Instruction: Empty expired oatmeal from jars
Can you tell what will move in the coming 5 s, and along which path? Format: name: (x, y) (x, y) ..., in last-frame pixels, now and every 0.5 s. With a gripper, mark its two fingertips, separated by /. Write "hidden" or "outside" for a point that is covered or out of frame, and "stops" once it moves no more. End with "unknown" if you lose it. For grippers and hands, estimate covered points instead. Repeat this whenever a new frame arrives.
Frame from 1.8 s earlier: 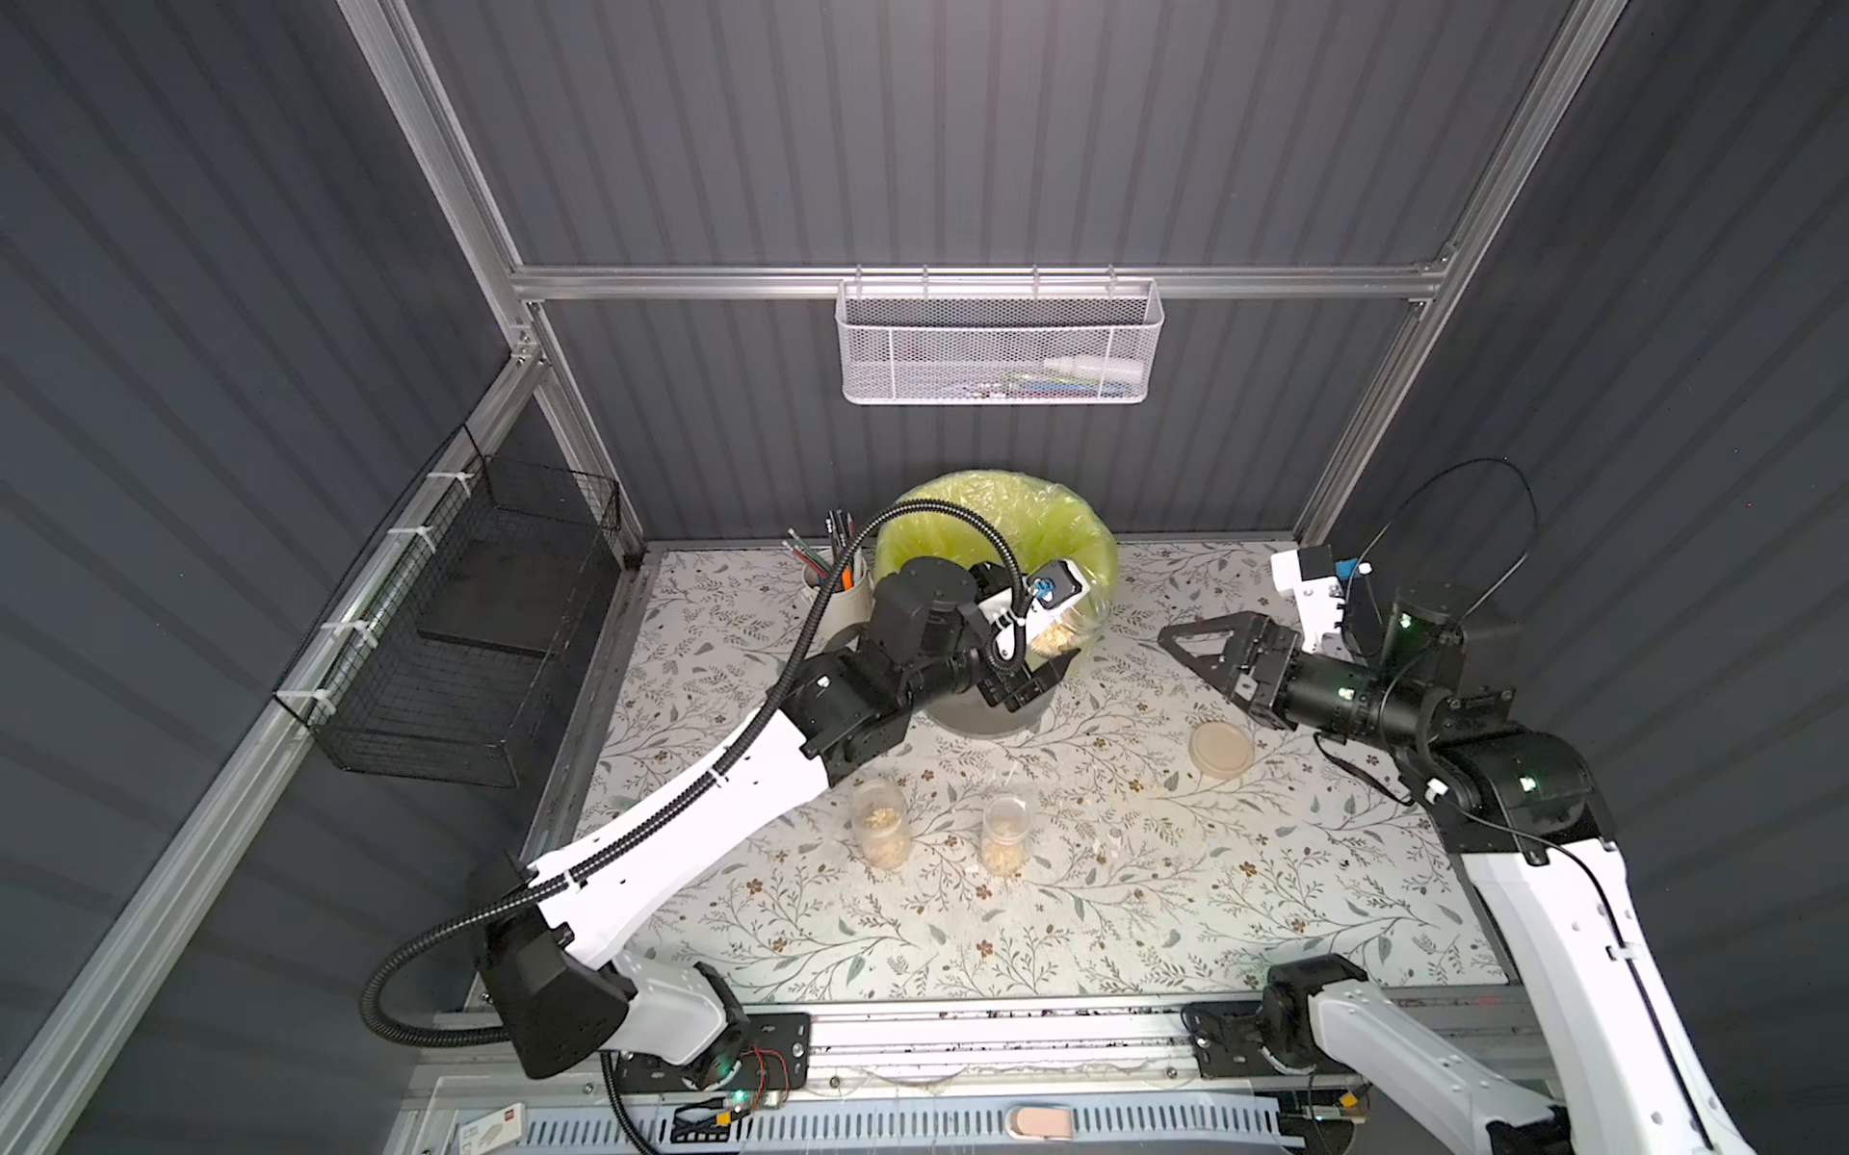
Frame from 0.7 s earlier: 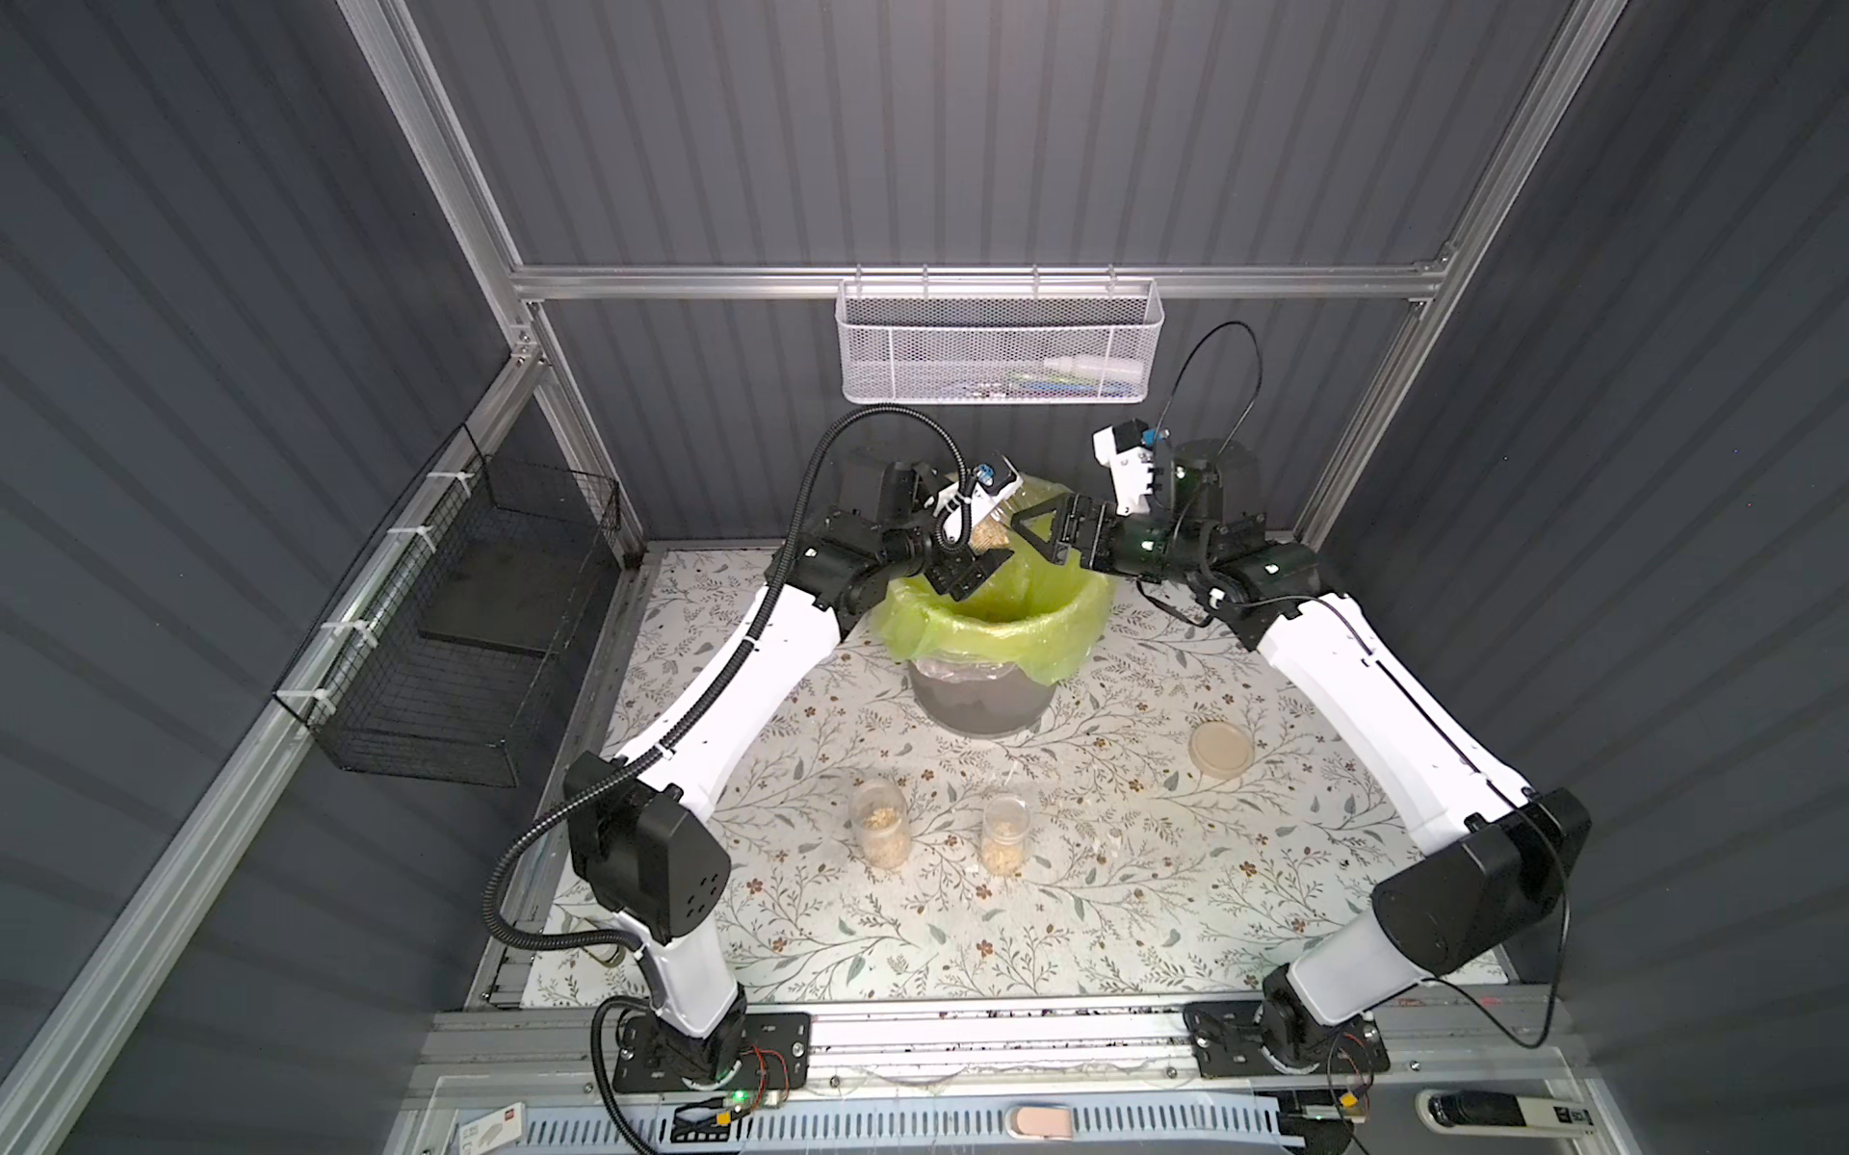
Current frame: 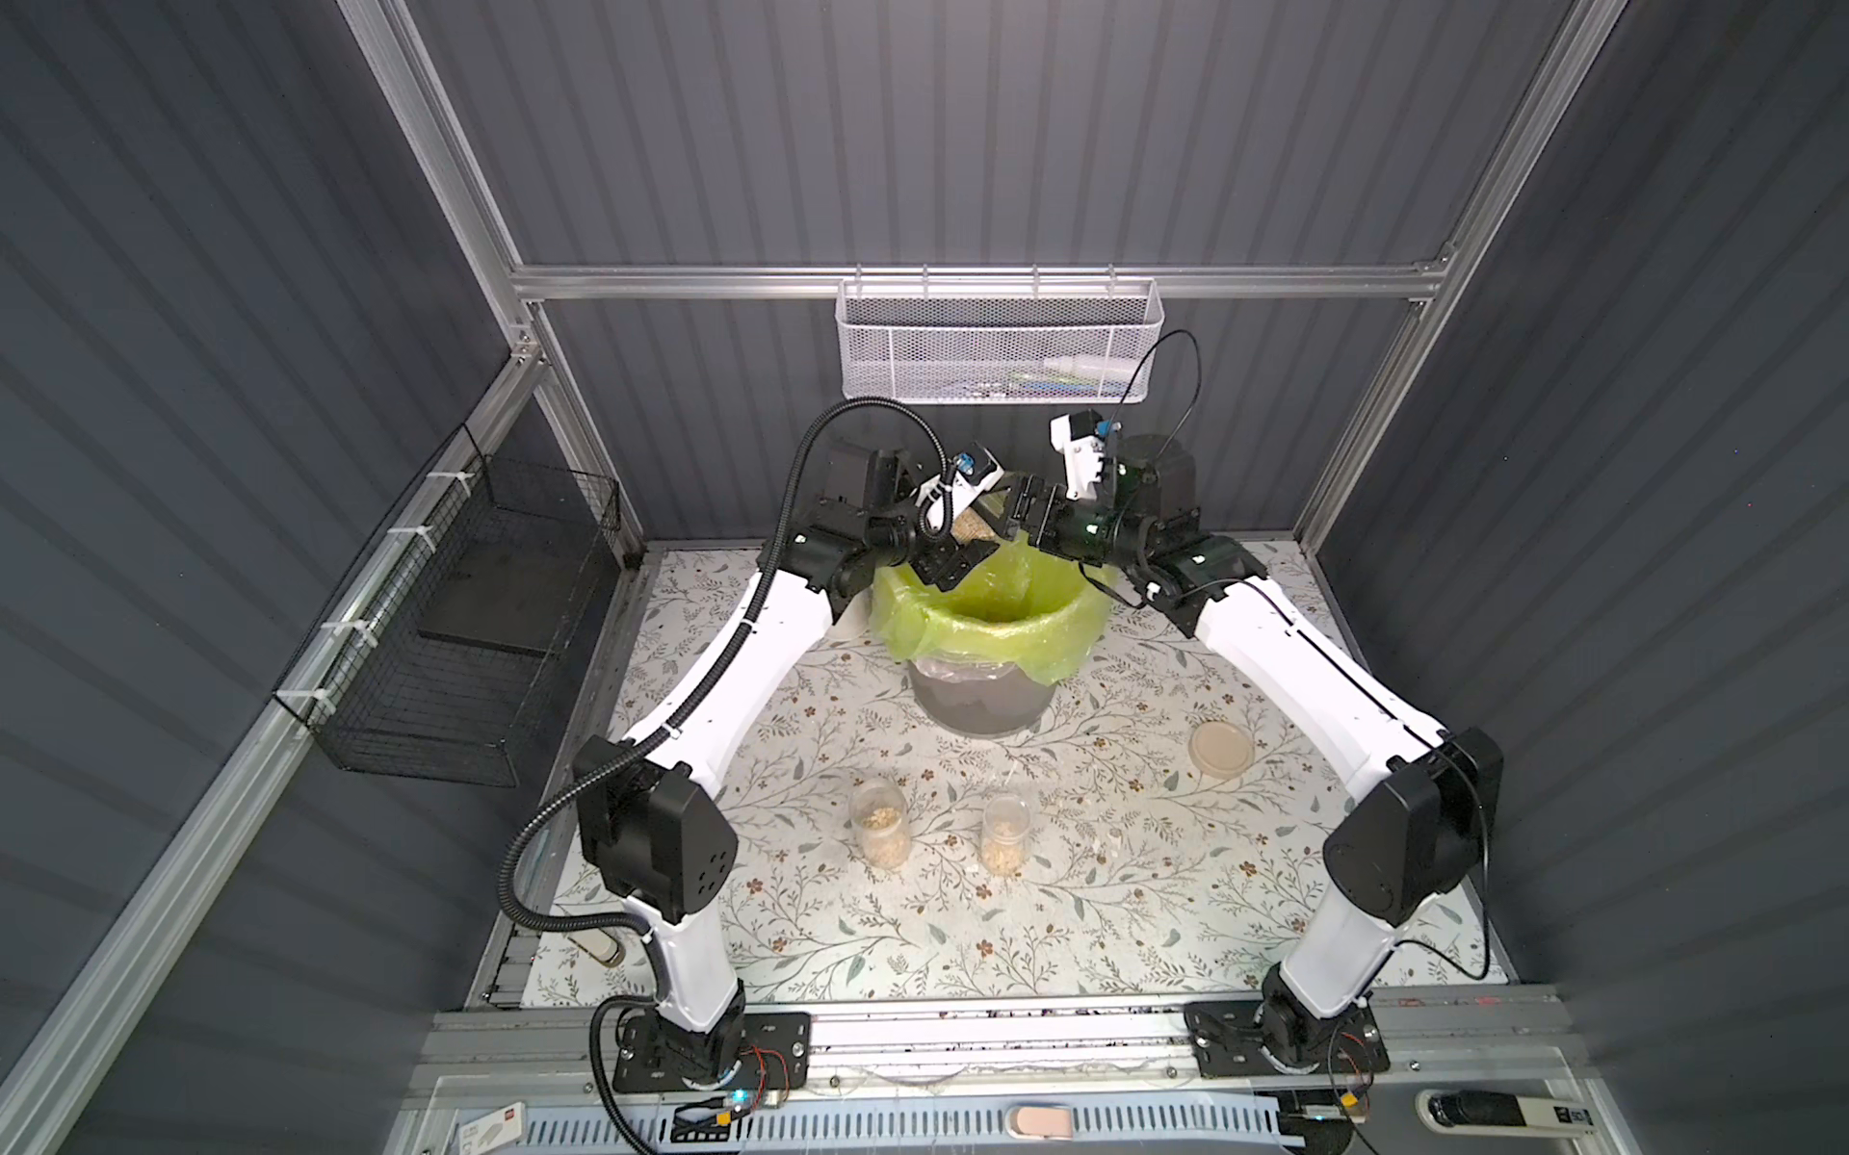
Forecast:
right gripper: (1005, 494)/(1008, 528) (997, 490)/(1000, 525) (990, 490)/(992, 524) (989, 498)/(987, 530) (986, 500)/(983, 531) (979, 500)/(978, 533) (973, 500)/(974, 534) stops

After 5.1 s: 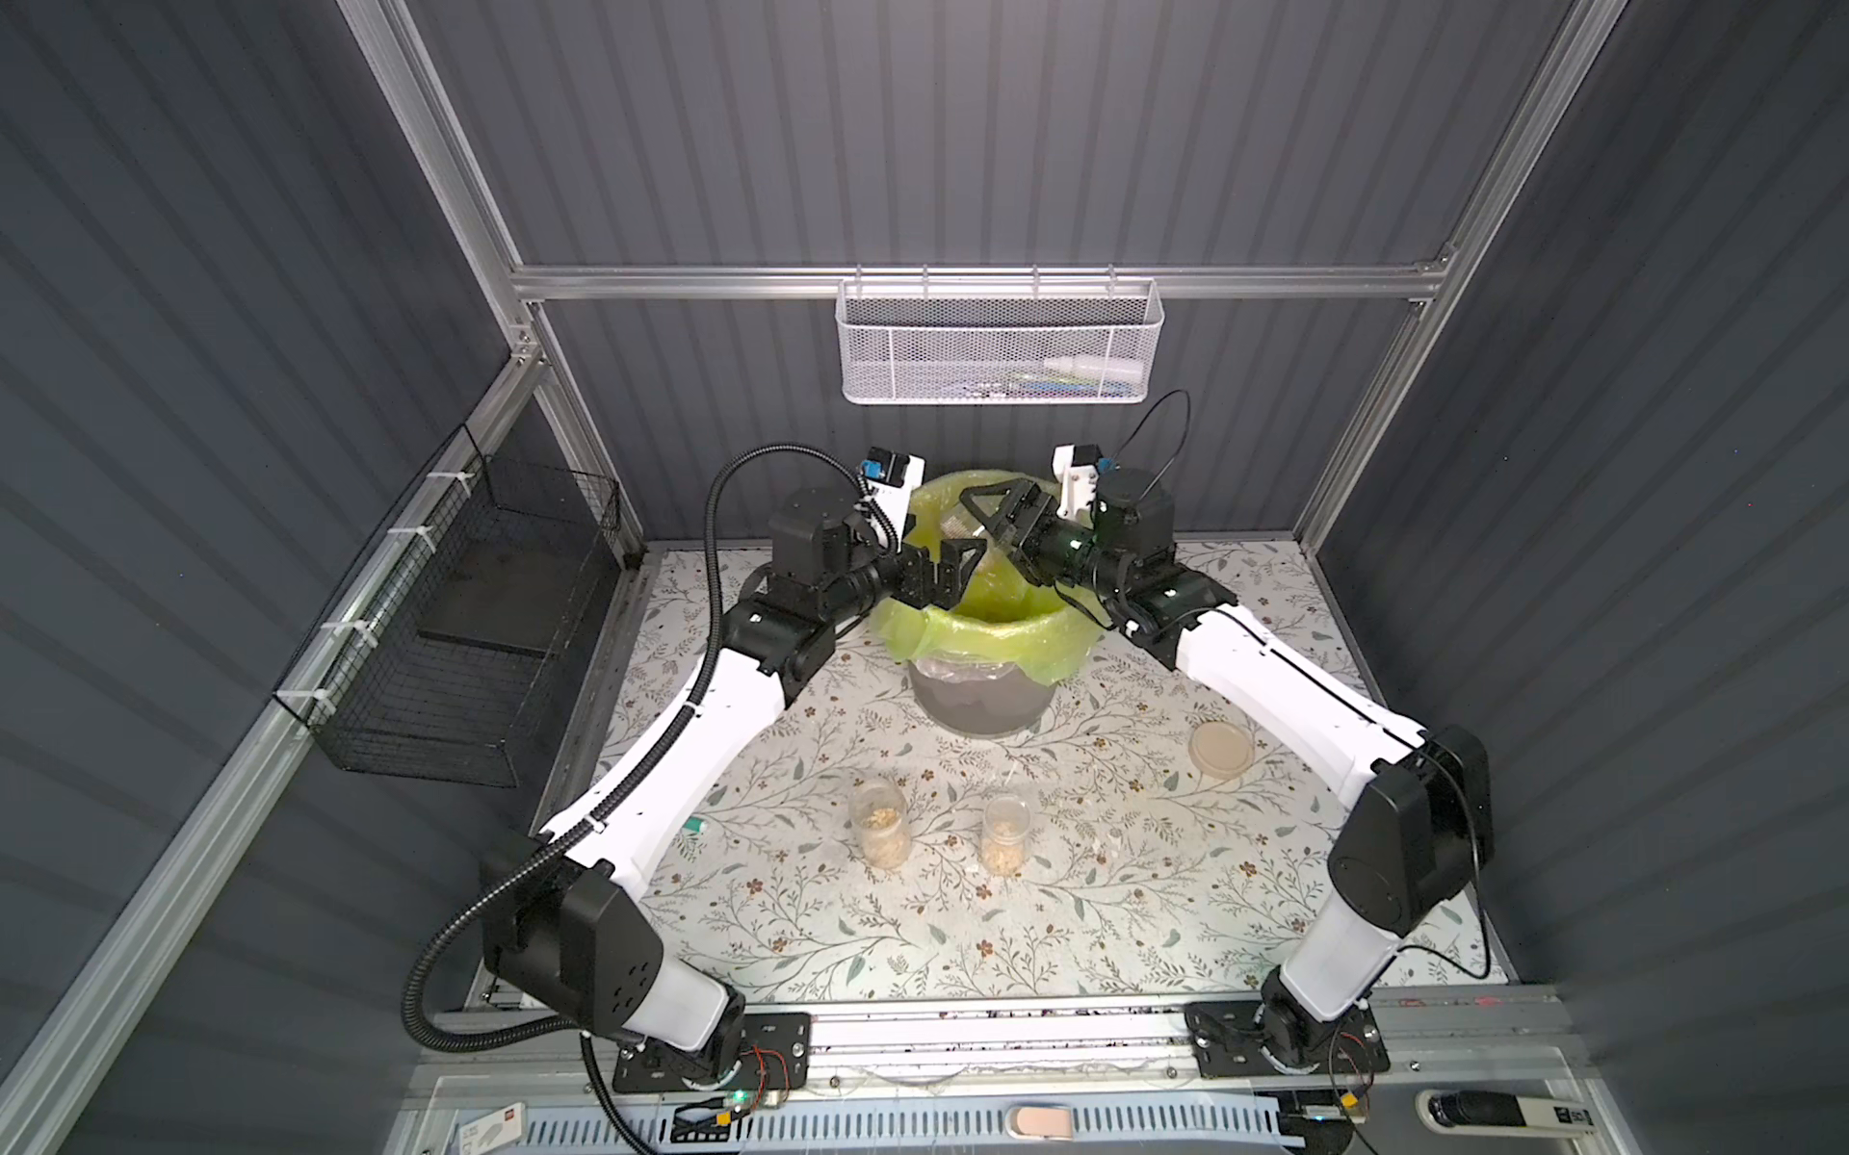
left gripper: (985, 543)/(959, 537) (991, 540)/(965, 537) (980, 538)/(957, 533) (969, 536)/(949, 529) (959, 532)/(943, 523) (959, 524)/(946, 515) (959, 520)/(948, 509) (959, 515)/(949, 502) (968, 523)/(954, 501) stops
right gripper: (962, 494)/(982, 540) (971, 479)/(994, 537) (967, 481)/(991, 544) (963, 483)/(988, 551) (959, 485)/(983, 559) (957, 485)/(973, 563) (952, 485)/(965, 564) stops

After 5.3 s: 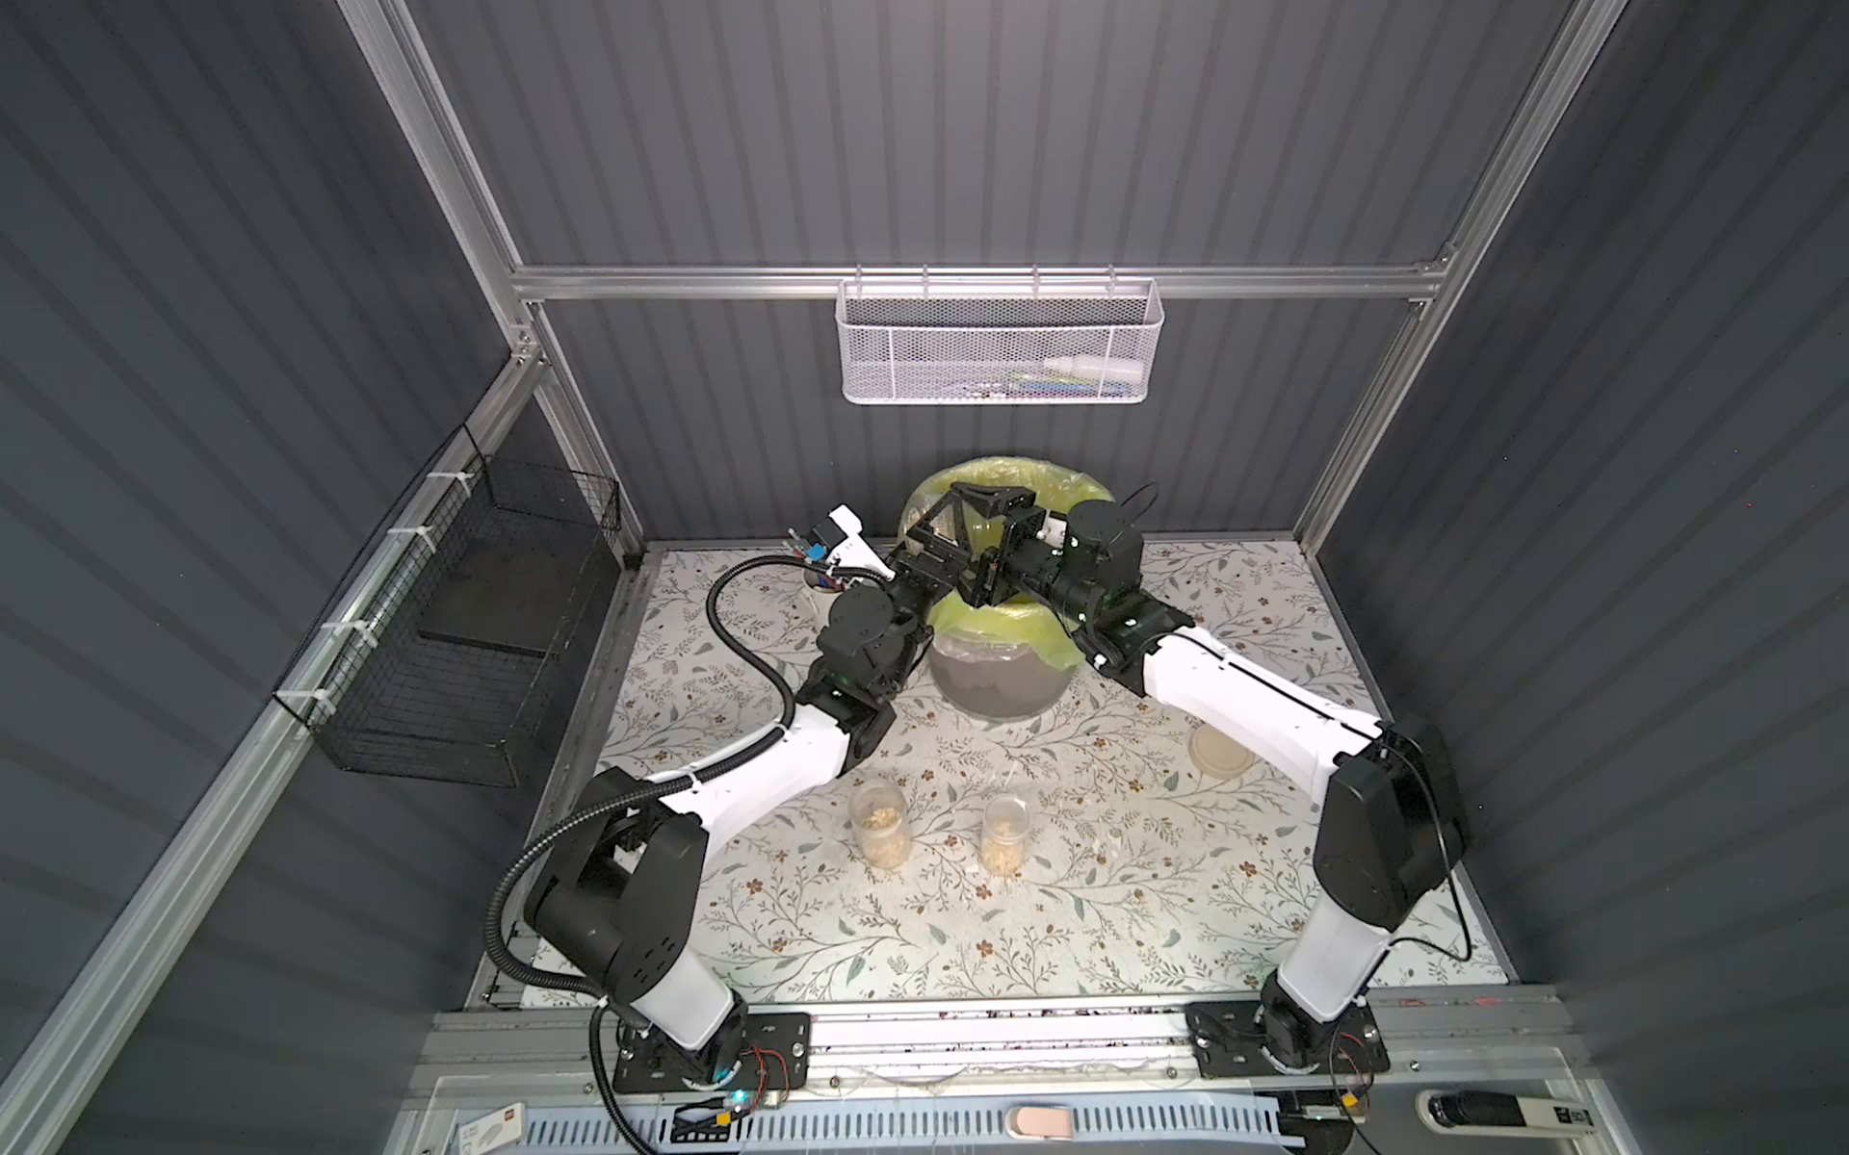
clear oatmeal jar: (942, 531) (942, 531) (944, 531) (948, 529) (954, 525) (971, 513) (982, 508) stops
left gripper: (968, 537)/(951, 494) (968, 535)/(948, 485) (969, 533)/(950, 479) (972, 532)/(954, 479) (978, 527)/(960, 477) (995, 516)/(978, 464) (1008, 511)/(992, 459) (1015, 511)/(1001, 459) (1023, 511)/(1008, 459) stops
right gripper: (951, 485)/(962, 575) (953, 483)/(962, 572) (956, 482)/(964, 571) (960, 482)/(966, 570) (966, 480)/(970, 567) (981, 467)/(983, 558) (995, 462)/(995, 553) (1006, 462)/(1000, 551) (1017, 465)/(1003, 549) (1036, 467)/(1027, 549) (1069, 459)/(1070, 536)

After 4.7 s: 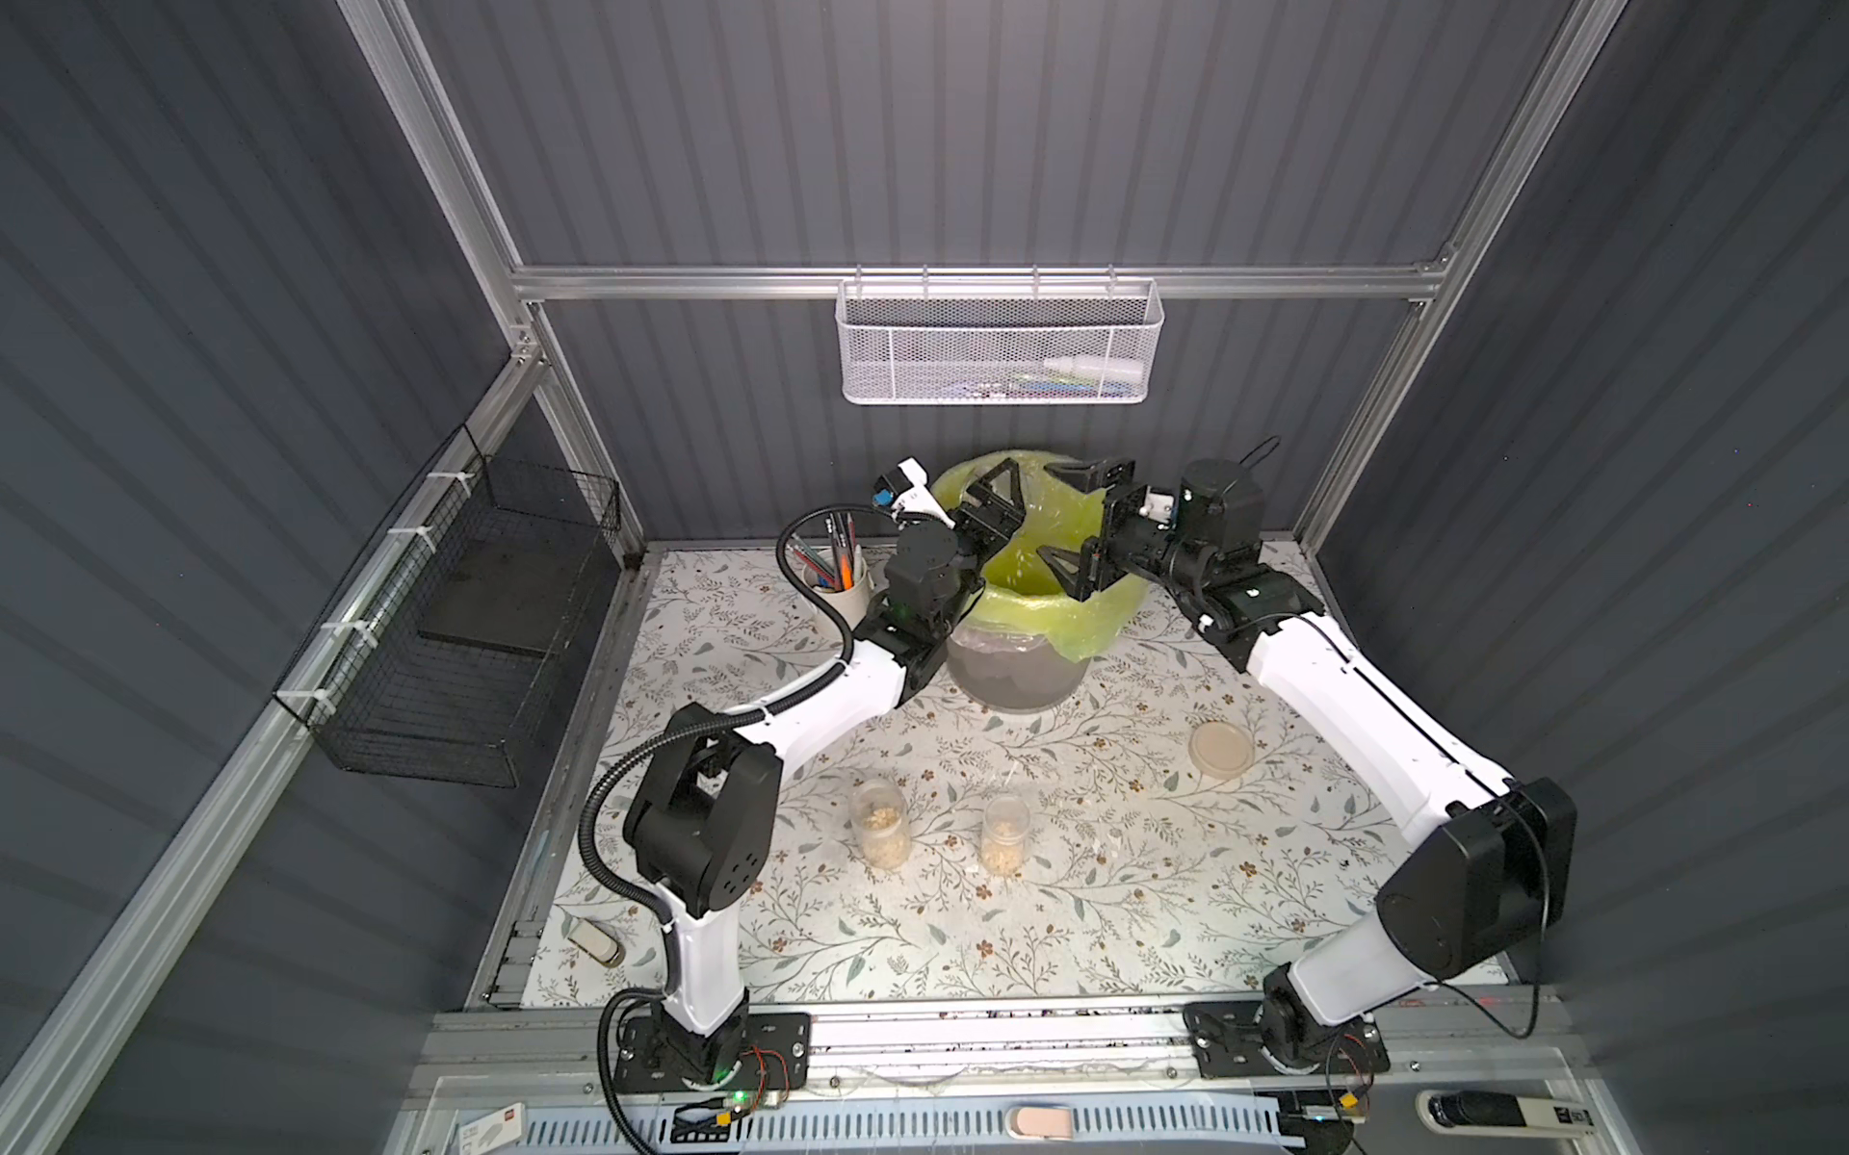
clear oatmeal jar: (994, 505) (998, 504) (1003, 497) (1000, 482) (1004, 484) (1009, 487) (1015, 491) (1023, 500) (1029, 509) (1029, 521) (1025, 537)
left gripper: (1026, 511)/(1014, 459) (1030, 510)/(1018, 462) (1034, 505)/(1026, 459) (1034, 497)/(1031, 450) (1039, 502)/(1038, 455) (1043, 508)/(1045, 459) (1046, 515)/(1051, 467) (1048, 524)/(1059, 478) (1049, 538)/(1066, 492) (1044, 556)/(1066, 510) (1038, 573)/(1063, 529)
right gripper: (1043, 468)/(1037, 549) (1083, 455)/(1085, 528) (1112, 450)/(1106, 514) (1138, 442)/(1118, 505) (1180, 471)/(1160, 528) (1223, 500)/(1203, 550) (1234, 526)/(1228, 575) (1212, 542)/(1229, 597) stops

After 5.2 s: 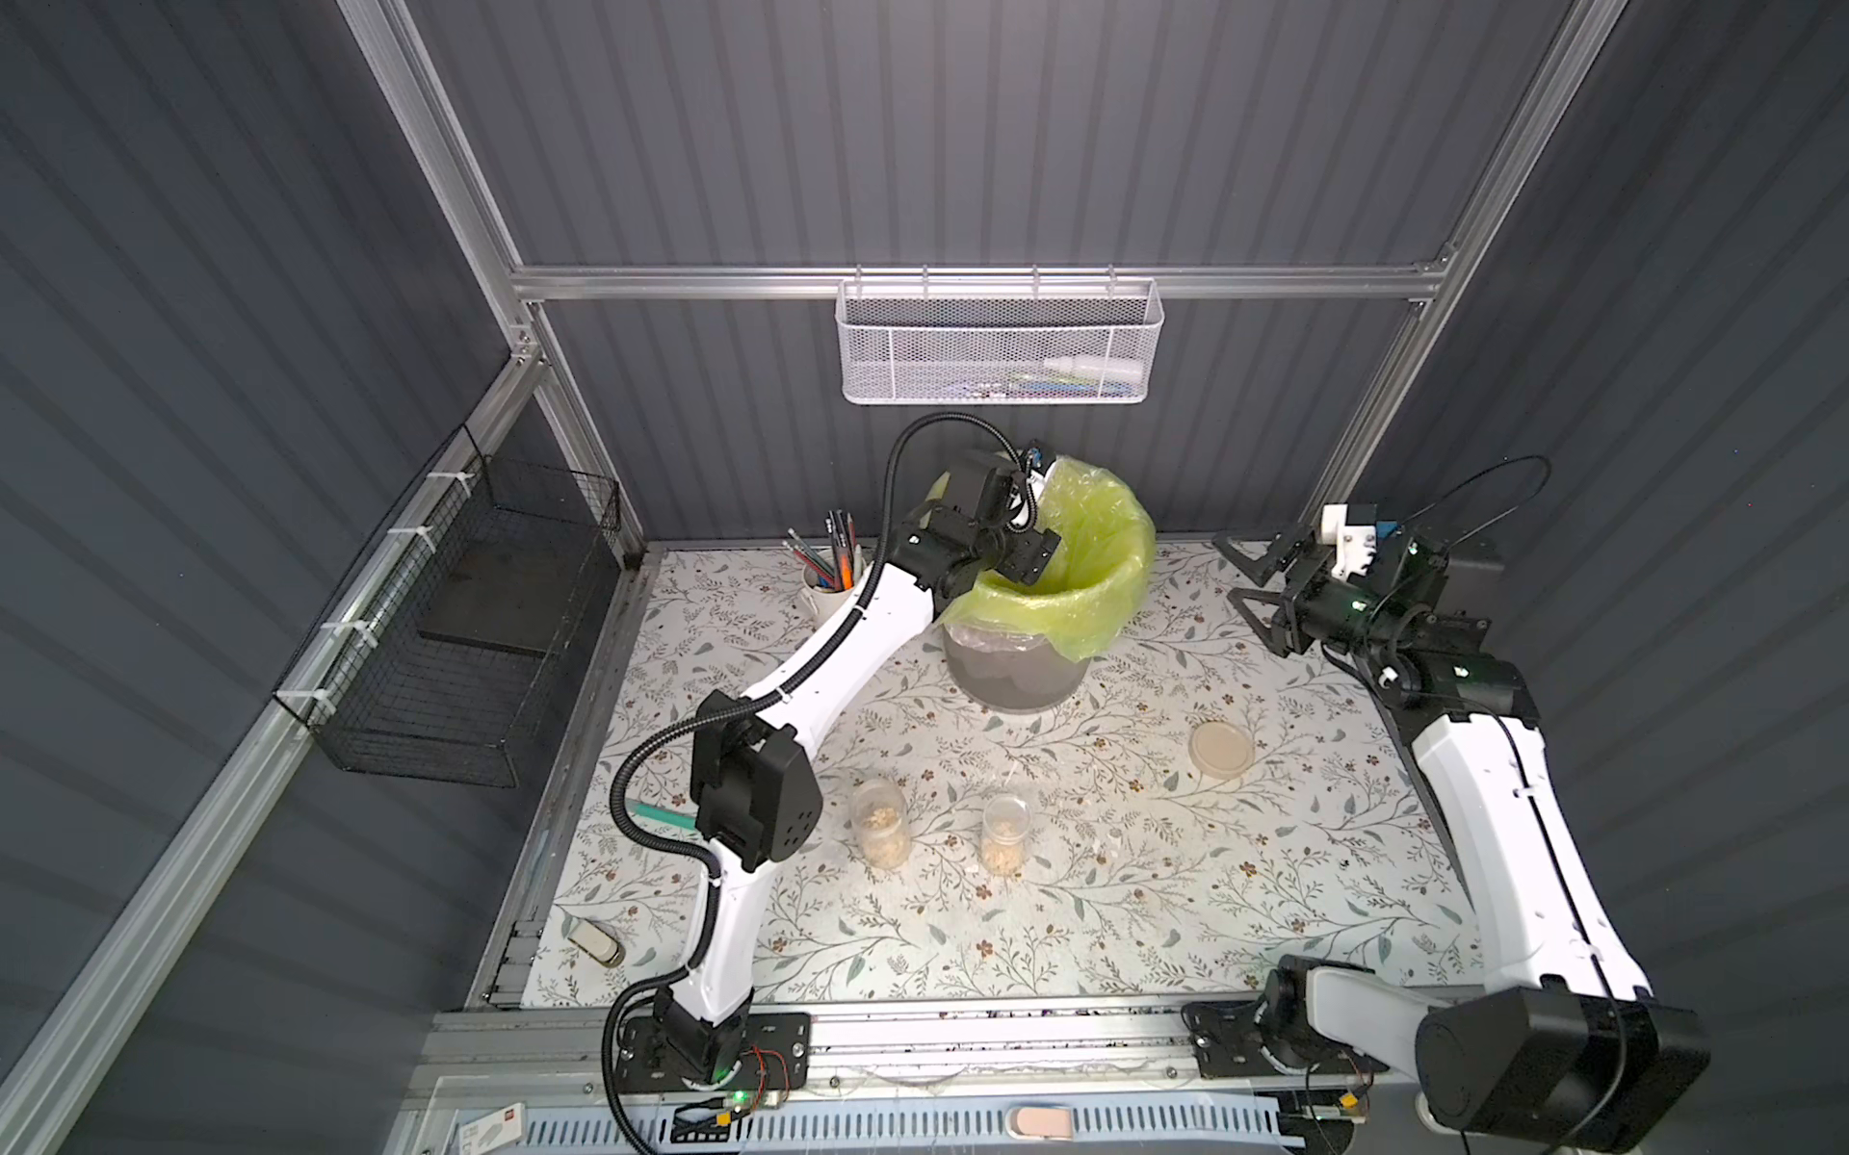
clear oatmeal jar: (1023, 543) (1034, 534) (1023, 526) (1005, 495) (992, 471) (1001, 468) (1018, 481) (1014, 491) (1014, 500) stops
left gripper: (1034, 580)/(1060, 537) (1046, 569)/(1072, 523) (1037, 557)/(1057, 514) (1023, 518)/(1038, 474) (1007, 482)/(1016, 440) (1008, 471)/(1014, 429) (1022, 487)/(1026, 442) (1018, 502)/(1017, 453) stops
right gripper: (1211, 540)/(1228, 595) (1208, 537)/(1225, 592) (1205, 534)/(1216, 586) (1198, 534)/(1213, 586) (1182, 532)/(1197, 580) (1141, 520)/(1150, 566) (1095, 507)/(1100, 561) (1069, 500)/(1072, 562) (1047, 487)/(1052, 552) (1032, 477)/(1038, 546) (1027, 469)/(1033, 543)

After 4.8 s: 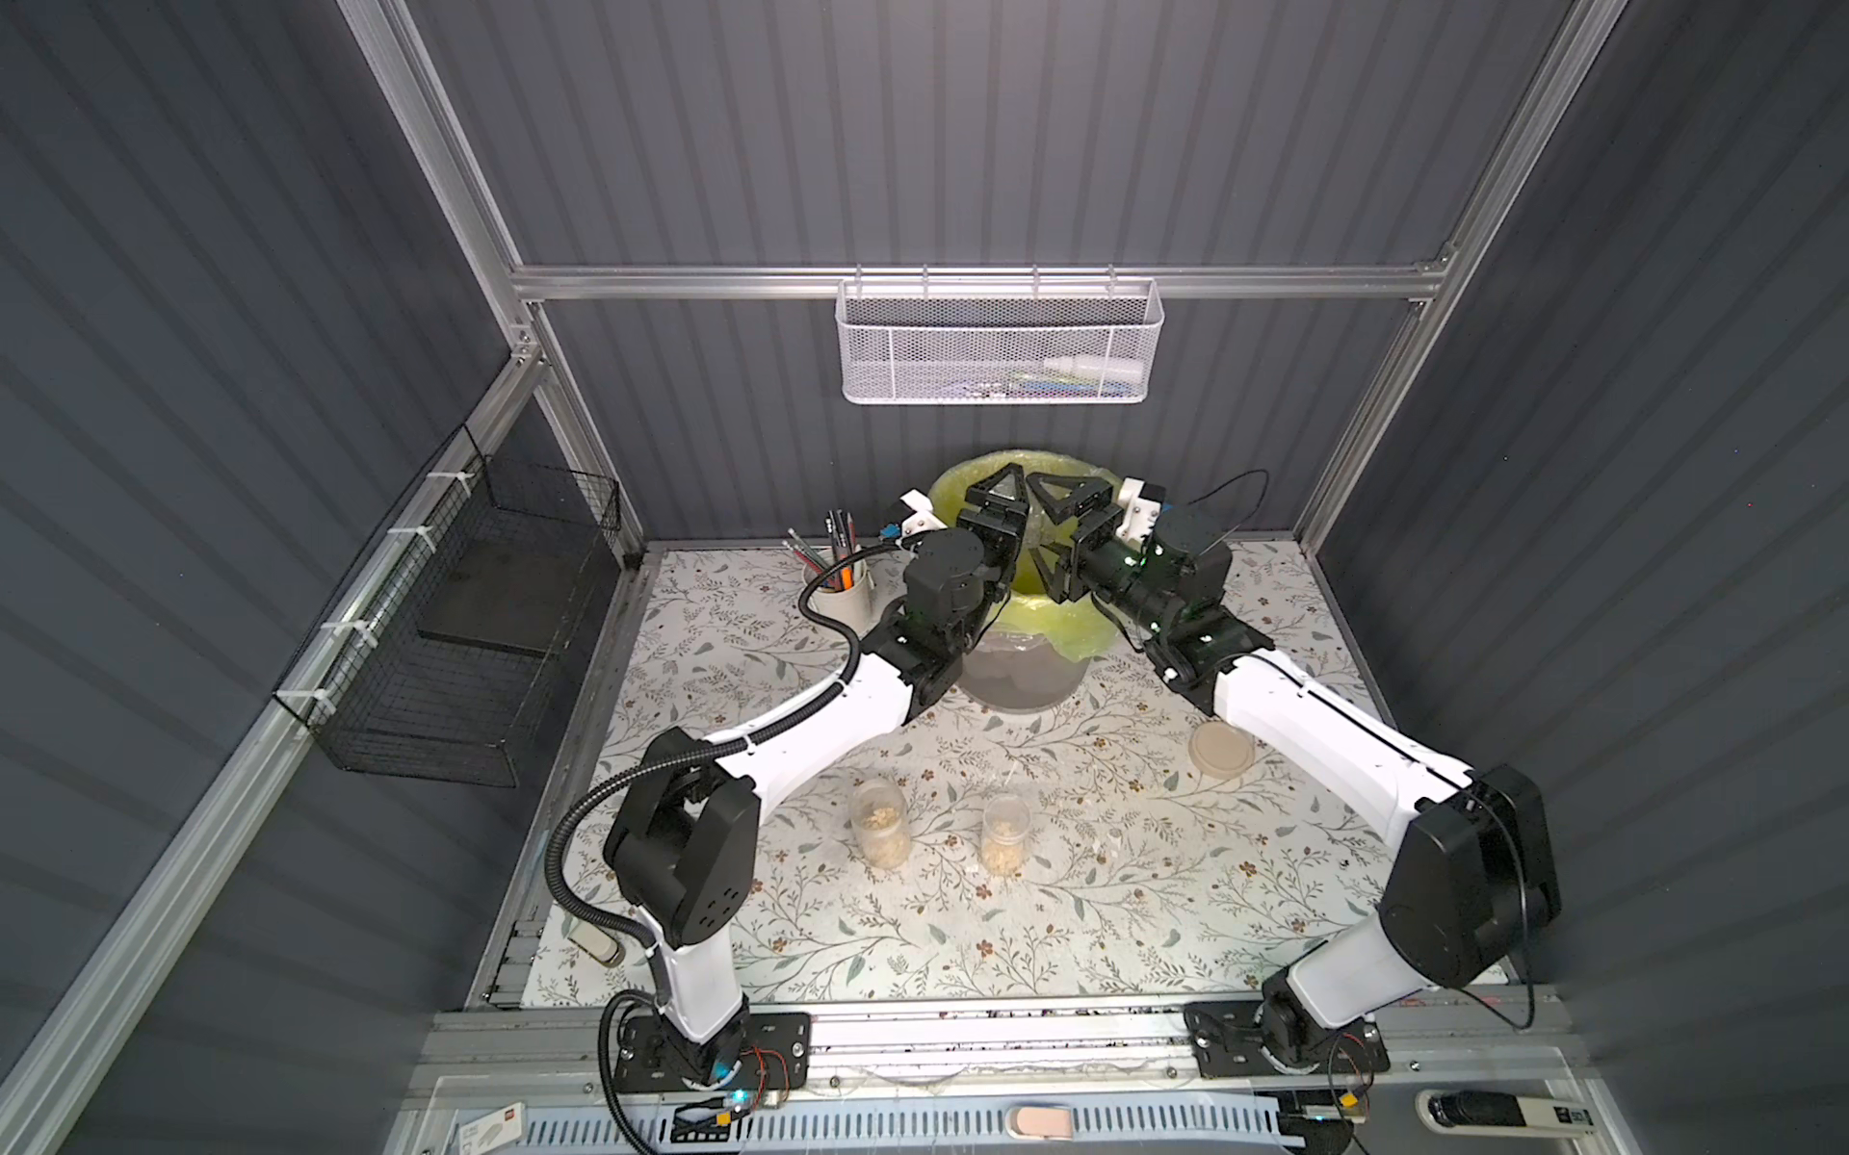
clear oatmeal jar: (1017, 508) (1020, 505) (1017, 505) (1017, 505) (1017, 506) (1017, 508) (1020, 501) (1030, 485) (1059, 478) (1106, 501) (1179, 606)
left gripper: (1026, 511)/(1020, 465) (1029, 508)/(1020, 459) (1023, 508)/(1014, 459) (1022, 508)/(1013, 459) (1020, 509)/(1011, 460) (1020, 511)/(1011, 463) (1023, 511)/(1015, 465) (1017, 497)/(1005, 458) (1010, 479)/(992, 437) (1002, 476)/(982, 422) (969, 520)/(962, 455)
right gripper: (1029, 474)/(1034, 546) (1026, 462)/(1031, 540) (1023, 462)/(1029, 537) (1019, 462)/(1027, 537) (1016, 463)/(1026, 537) (1014, 465)/(1026, 537) (1021, 458)/(1034, 532) (1038, 443)/(1049, 518) (1067, 436)/(1082, 509) (1107, 457)/(1130, 525) (1168, 562)/(1193, 624)

